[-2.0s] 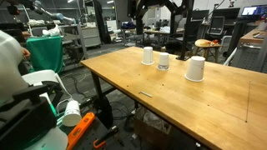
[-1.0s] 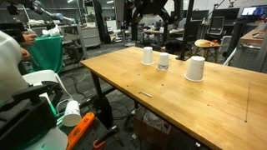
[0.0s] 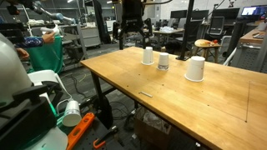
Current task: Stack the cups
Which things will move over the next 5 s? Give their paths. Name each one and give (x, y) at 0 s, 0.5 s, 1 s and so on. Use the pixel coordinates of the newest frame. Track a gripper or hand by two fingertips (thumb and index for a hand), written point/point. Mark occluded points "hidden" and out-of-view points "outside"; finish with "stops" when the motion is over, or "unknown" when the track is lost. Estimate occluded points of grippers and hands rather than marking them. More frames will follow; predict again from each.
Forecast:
human hand on the right: (53, 33)/(55, 35) (60, 32)/(62, 34) (66, 32)/(69, 33) (73, 31)/(76, 32) (77, 30)/(80, 31) (84, 31)/(86, 32) (88, 35)/(90, 36) (88, 40)/(91, 41) (87, 44)/(90, 45) (84, 43)/(86, 44) (82, 44)/(84, 45)
gripper: (144, 49)/(123, 50) (140, 46)/(121, 46) (140, 44)/(123, 43) (140, 47)/(125, 47) (141, 40)/(126, 41) (141, 33)/(126, 35) (147, 30)/(133, 31) (151, 35)/(138, 35) (157, 39)/(144, 39) (161, 45)/(148, 45) (158, 46)/(145, 47)

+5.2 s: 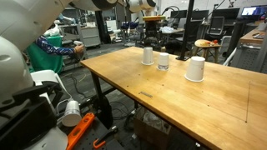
white paper cup: (148, 56) (147, 55) (145, 55) (145, 55) (145, 55) (145, 55) (144, 55) (143, 55) stops
human hand on the right: (81, 45)/(84, 46) (79, 40)/(82, 41) (77, 34)/(80, 35) (77, 35)/(80, 36) (78, 37)/(81, 38) (80, 39)/(82, 41) (79, 40)/(82, 40) (79, 40)/(81, 40) (78, 41)/(81, 40) (77, 40)/(80, 39) (75, 39)/(78, 38)
gripper: (158, 46)/(145, 47) (160, 49)/(148, 50) (156, 47)/(144, 48) (152, 39)/(139, 41) (152, 44)/(140, 45) (152, 50)/(139, 50) (148, 51)/(136, 52) (148, 39)/(136, 39) (154, 35)/(141, 35) (151, 45)/(138, 44) (148, 49)/(136, 48)

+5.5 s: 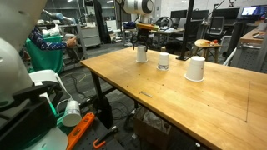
white paper cup: (142, 55) (141, 54) (139, 55) (140, 51) (143, 32) (153, 13) (159, 17) (157, 25) (161, 28) (163, 33) (163, 40)
human hand on the right: (74, 38)/(77, 38) (73, 37)/(76, 37) (71, 37)/(74, 37) (67, 27)/(70, 27) (66, 22)/(69, 23) (70, 29)/(73, 30) (73, 35)/(76, 35) (76, 39)/(79, 39) (77, 44)/(80, 43) (77, 46)/(79, 46) (76, 48)/(79, 48)
human hand on the left: (28, 53)/(30, 57) (28, 53)/(30, 57) (28, 53)/(31, 57) (29, 52)/(33, 56) (27, 52)/(31, 56) (24, 53)/(27, 57) (22, 54)/(24, 58) (22, 55)/(25, 58) outside outside outside
gripper: (146, 52)/(134, 50) (146, 52)/(134, 51) (143, 53)/(135, 53) (144, 51)/(136, 52) (144, 29)/(136, 31) (160, 8)/(150, 12) (164, 15)/(153, 17) (162, 24)/(152, 25) (166, 27)/(155, 27) (169, 34)/(159, 34) (169, 40)/(159, 40)

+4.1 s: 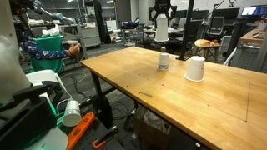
white paper cup: (162, 28) (163, 35) (163, 41) (162, 44) (161, 45) (162, 61) stops
human hand on the right: (77, 45)/(80, 45) (76, 47)/(79, 46) (76, 48)/(78, 48) (76, 48)/(78, 48) (76, 48)/(79, 47) (75, 48)/(79, 46) (76, 48)/(80, 46) (75, 51)/(79, 49) (74, 54)/(78, 53) (73, 57)/(78, 56) (73, 62)/(77, 60)
gripper: (167, 28)/(157, 29) (169, 36)/(159, 36) (169, 41)/(159, 41) (167, 44)/(157, 44) (167, 44)/(155, 43) (169, 44)/(154, 43) (171, 43)/(156, 42) (181, 34)/(164, 34) (197, 28)/(178, 28) (198, 32)/(179, 32) (205, 34)/(185, 34)

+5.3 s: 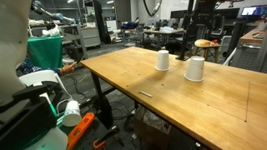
white paper cup: (195, 69) (195, 69) (195, 69) (195, 69) (195, 69) (195, 65) (194, 60) (186, 52) (172, 42) (159, 42) (153, 42)
human hand on the right: (72, 64)/(76, 63) (72, 66)/(76, 64) (71, 67)/(75, 66) (71, 68)/(75, 67) (70, 69)/(73, 68) (68, 62)/(72, 62) (66, 52)/(70, 52) (67, 45)/(70, 46) (69, 41)/(72, 41) (73, 39)/(76, 39) (75, 36)/(78, 36)
human hand on the left: outside outside outside outside outside outside outside outside (24, 56)/(27, 60) (26, 55)/(28, 58) (30, 53)/(33, 57)
gripper: (207, 39)/(187, 39) (206, 48)/(187, 46) (209, 52)/(189, 50) (208, 57)/(189, 54) (207, 61)/(188, 58) (203, 64)/(190, 62) (202, 59)/(189, 58) (195, 40)/(182, 40) (178, 32)/(166, 33) (162, 38)/(152, 39) (156, 37)/(146, 38)

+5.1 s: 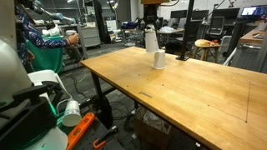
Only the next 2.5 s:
white paper cup: (151, 41) (153, 38) (156, 39) (159, 42) (161, 51) (161, 58)
human hand on the right: (76, 35)/(78, 35) (77, 35)/(80, 36) (79, 40)/(82, 40) (80, 44)/(82, 44) (75, 43)/(78, 42) (71, 40)/(75, 39)
gripper: (156, 37)/(146, 38) (157, 32)/(147, 33) (159, 32)/(149, 33) (162, 36)/(152, 38) (167, 41)/(156, 42) (169, 38)/(154, 39)

